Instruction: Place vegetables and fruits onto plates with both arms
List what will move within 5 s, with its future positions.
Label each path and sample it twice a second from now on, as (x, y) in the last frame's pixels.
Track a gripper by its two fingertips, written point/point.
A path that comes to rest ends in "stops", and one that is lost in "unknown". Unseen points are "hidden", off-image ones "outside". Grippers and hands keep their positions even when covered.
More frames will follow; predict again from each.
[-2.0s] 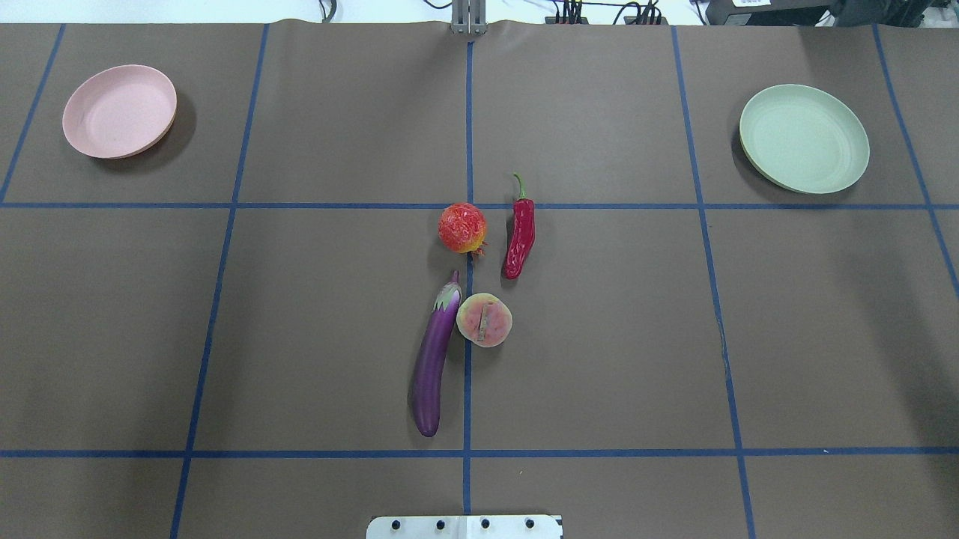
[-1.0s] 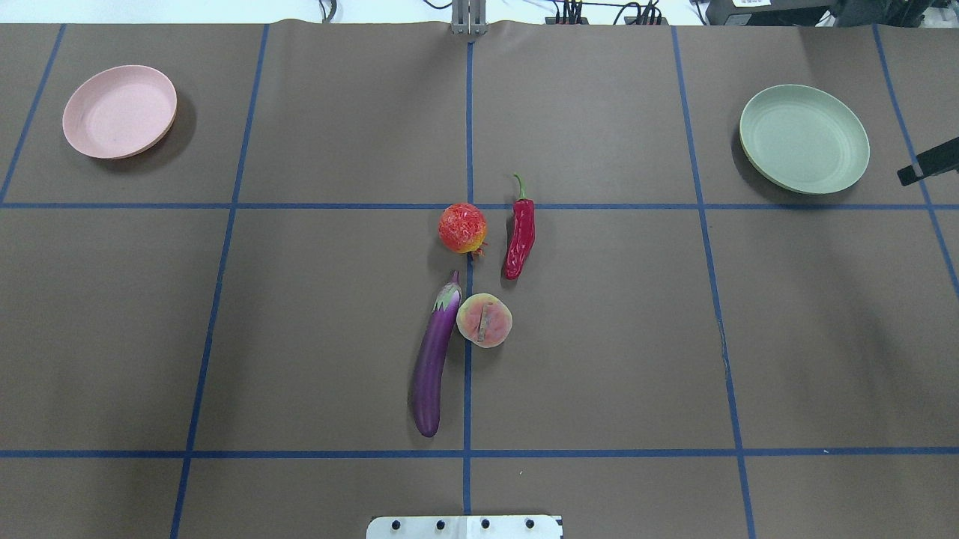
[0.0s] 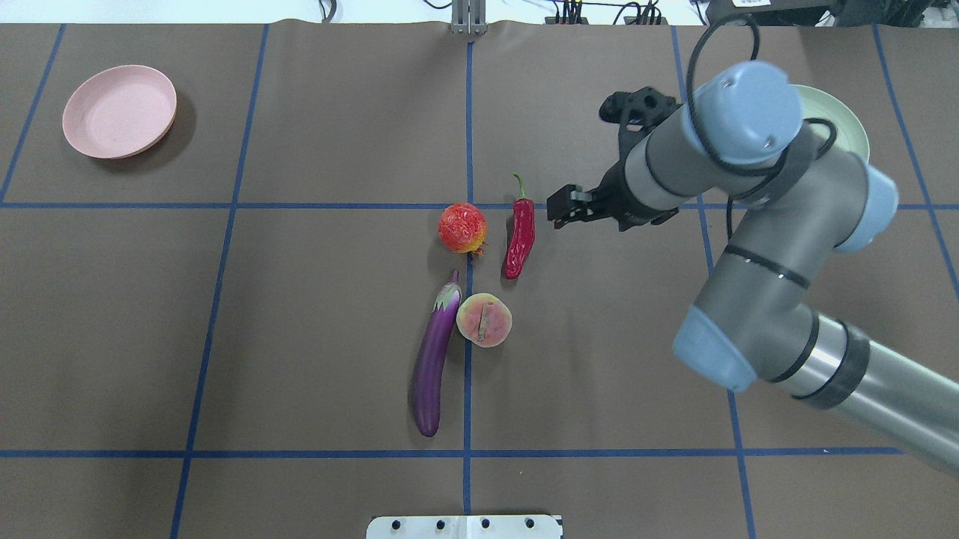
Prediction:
pink-yellow peach: (484, 319) (484, 319) (484, 319) (484, 319) (484, 319) (545, 232) (631, 185) (730, 164) (830, 142) hidden (844, 156)
robot's right gripper: (563, 220)/(622, 222) (501, 280)/(560, 278) (460, 298)/(518, 297) (456, 315)/(513, 314) (459, 318)/(510, 316) (488, 246)/(540, 247) (652, 141)/(701, 130) (786, 115)/(825, 99) (798, 118)/(840, 104) (686, 115)/(734, 116) (520, 155)/(573, 162)

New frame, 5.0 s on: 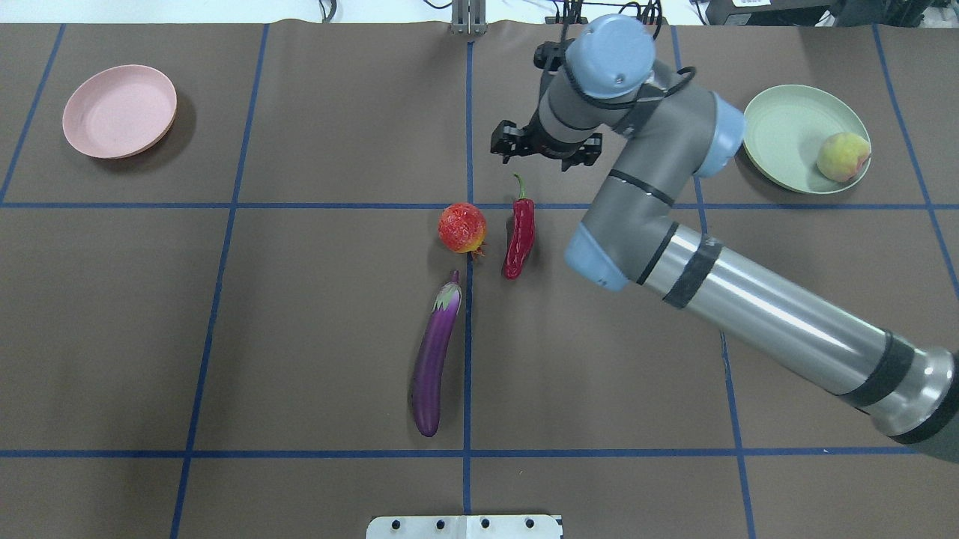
pink-yellow peach: (844, 156) (829, 148) (814, 141) (818, 148) (815, 139) (815, 140) (815, 144) (813, 145) (826, 156) (828, 158) (818, 149)
red pomegranate: (463, 228) (463, 228) (463, 228) (463, 228) (464, 222) (494, 194) (583, 138) (702, 109) (779, 110) (804, 115) (813, 111)
robot's right gripper: (513, 158)/(566, 165) (439, 196)/(495, 200) (436, 217)/(490, 218) (437, 226)/(489, 224) (441, 228)/(486, 226) (461, 193)/(502, 188) (565, 140)/(603, 128) (688, 110)/(723, 96) (781, 104)/(816, 89) (784, 109)/(831, 95) (787, 115)/(833, 102)

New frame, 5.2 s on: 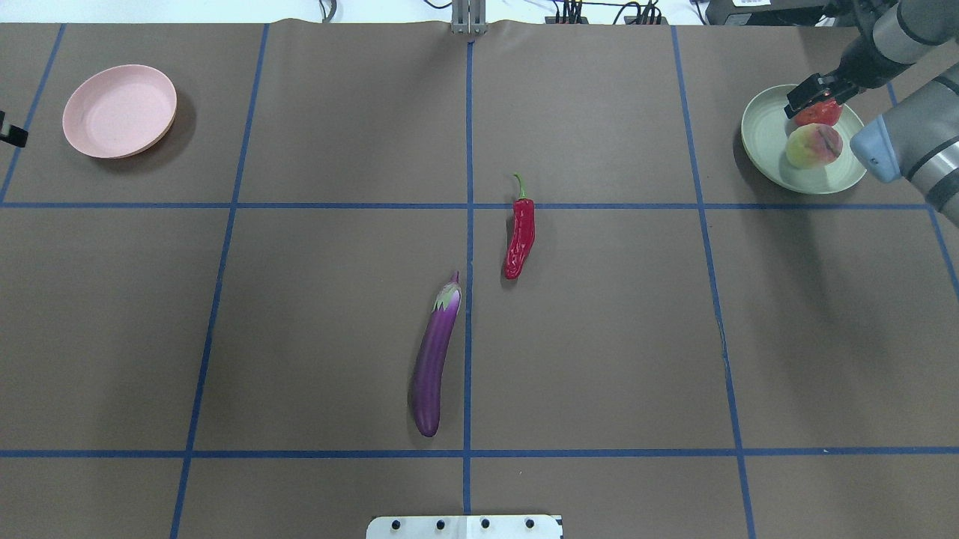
purple eggplant: (435, 356) (435, 356) (435, 356) (435, 356) (435, 356) (435, 356) (435, 356) (439, 352) (425, 296) (326, 171) (213, 123)
robot's left gripper: (1, 139)/(53, 144) (191, 191)/(241, 190) (315, 244)/(374, 244) (377, 284)/(436, 285) (399, 313)/(455, 317) (409, 335)/(465, 342) (412, 338)/(459, 345) (429, 334)/(456, 338) (420, 281)/(442, 285) (329, 159)/(350, 166) (188, 85)/(205, 96)
robot's right gripper: (791, 110)/(838, 97) (852, 87)/(902, 78) (941, 164)/outside outside outside stops

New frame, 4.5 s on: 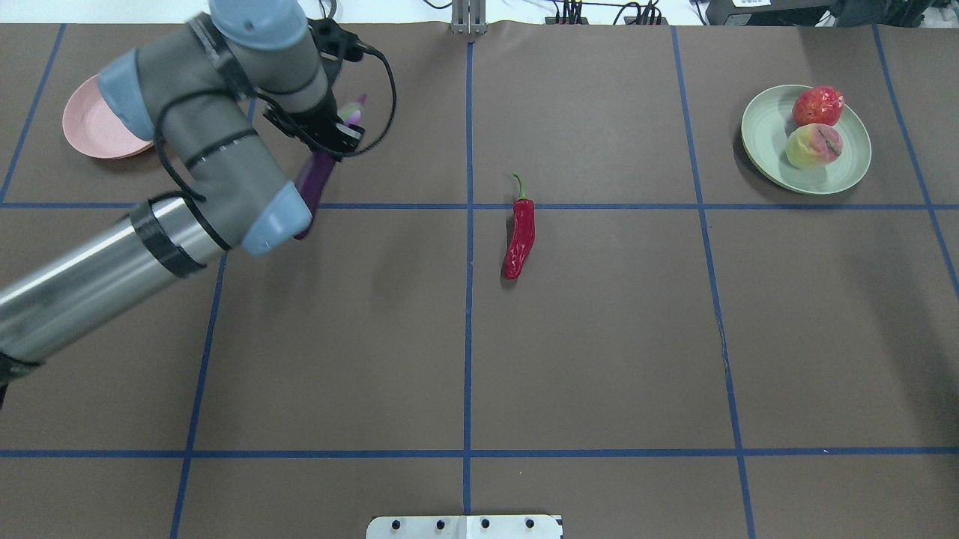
purple eggplant: (321, 165) (207, 121) (122, 88) (109, 87) stops
red chili pepper: (520, 234) (520, 234) (520, 234) (520, 234) (520, 234) (520, 234) (520, 234) (520, 234) (520, 234) (524, 232) (508, 204)
robot's left gripper: (321, 152)/(342, 160) (182, 83)/(199, 94) (110, 66)/(128, 79) (91, 46)/(137, 77) (151, 50)/(206, 74) (303, 127)/(357, 137) (440, 199)/(495, 200) (490, 222)/(543, 221) (501, 235)/(544, 235) (520, 237)/(539, 237) (504, 191)/(523, 191)

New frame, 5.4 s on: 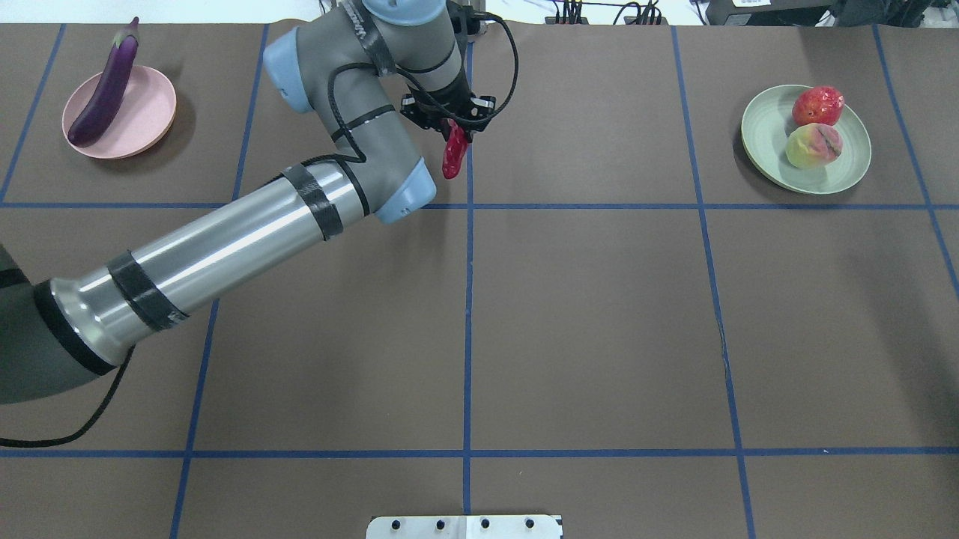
red chili pepper: (456, 135) (260, 84) (126, 88) (123, 107) (121, 120) stops
robot's left gripper: (444, 136)/(462, 137) (262, 87)/(277, 92) (125, 90)/(139, 99) (97, 80)/(134, 103) (51, 80)/(94, 102) outside outside outside outside stops

